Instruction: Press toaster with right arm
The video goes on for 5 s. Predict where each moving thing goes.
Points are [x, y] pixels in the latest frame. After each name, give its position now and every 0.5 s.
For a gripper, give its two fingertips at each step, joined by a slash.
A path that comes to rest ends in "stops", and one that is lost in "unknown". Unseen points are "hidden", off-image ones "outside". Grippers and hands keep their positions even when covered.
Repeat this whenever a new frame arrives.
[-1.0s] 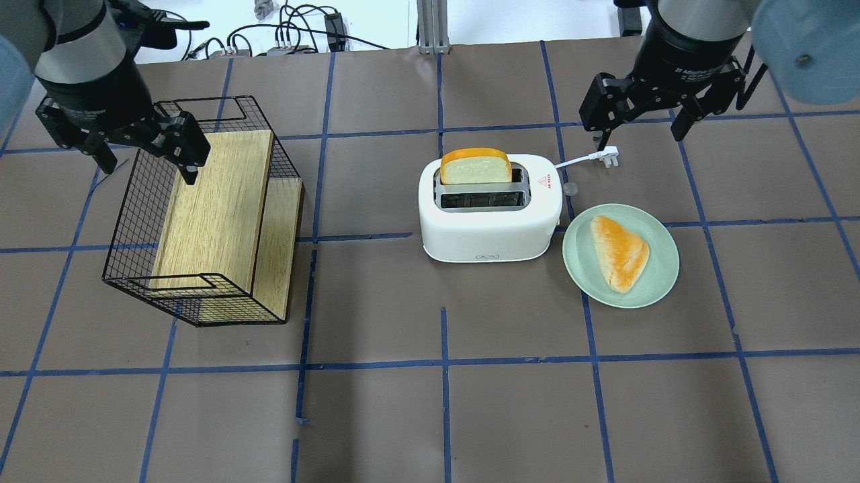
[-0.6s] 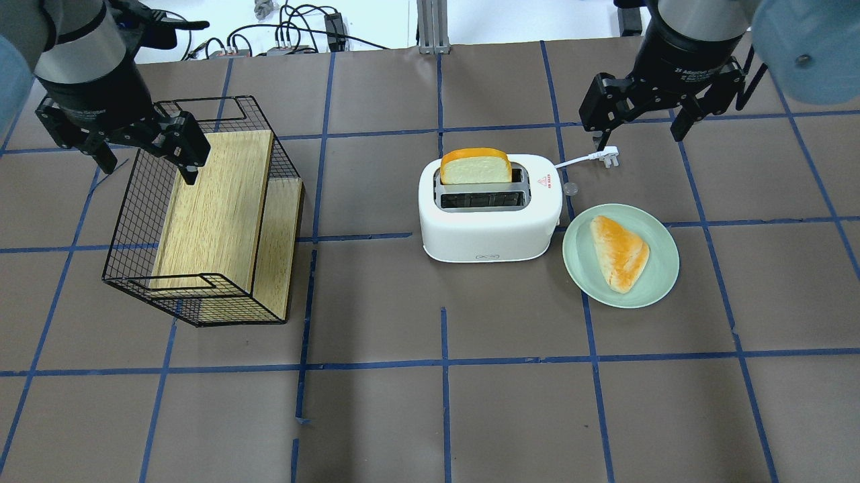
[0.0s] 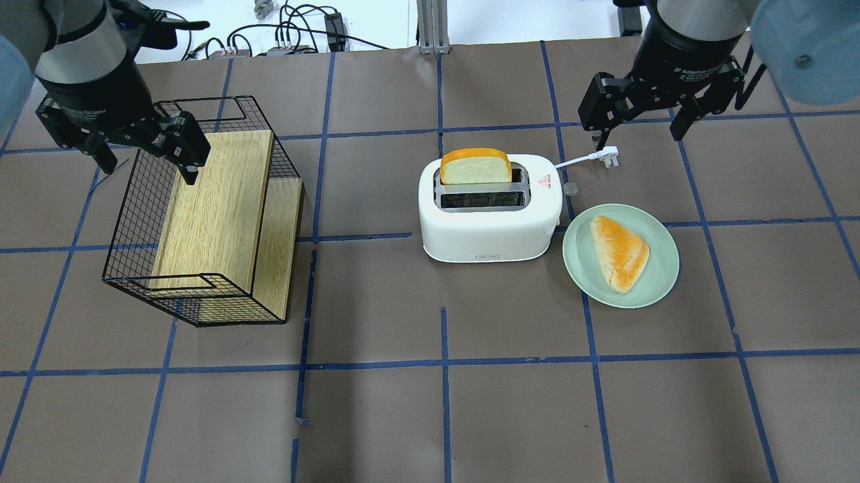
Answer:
right gripper: [598, 148]/[676, 140] [599, 148]/[675, 140] [600, 148]/[673, 140] [601, 148]/[672, 140] [610, 151]/[625, 149] [603, 164]/[611, 163] [593, 178]/[603, 179] [587, 184]/[598, 185] [584, 190]/[595, 191] [578, 202]/[588, 204] [577, 200]/[588, 202]

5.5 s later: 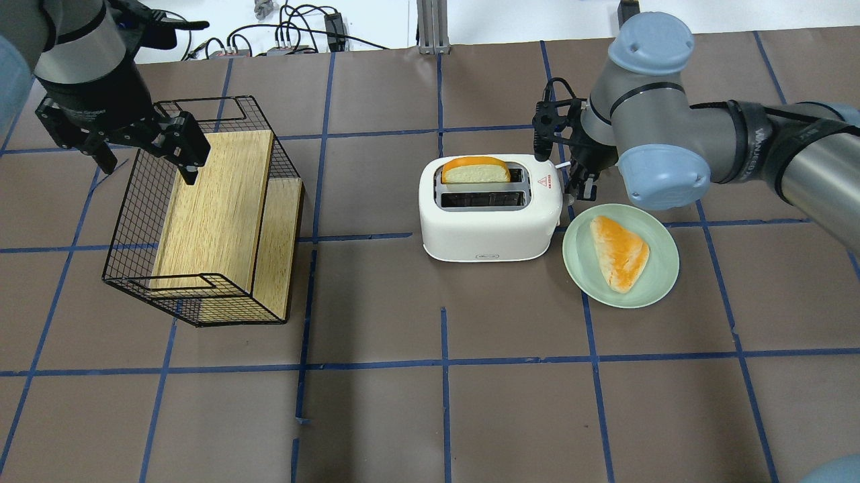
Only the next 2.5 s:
right gripper: [576, 199]/[587, 200] [592, 163]/[602, 164] [608, 127]/[616, 127] [617, 109]/[646, 106] [600, 128]/[677, 127] [595, 142]/[675, 141]

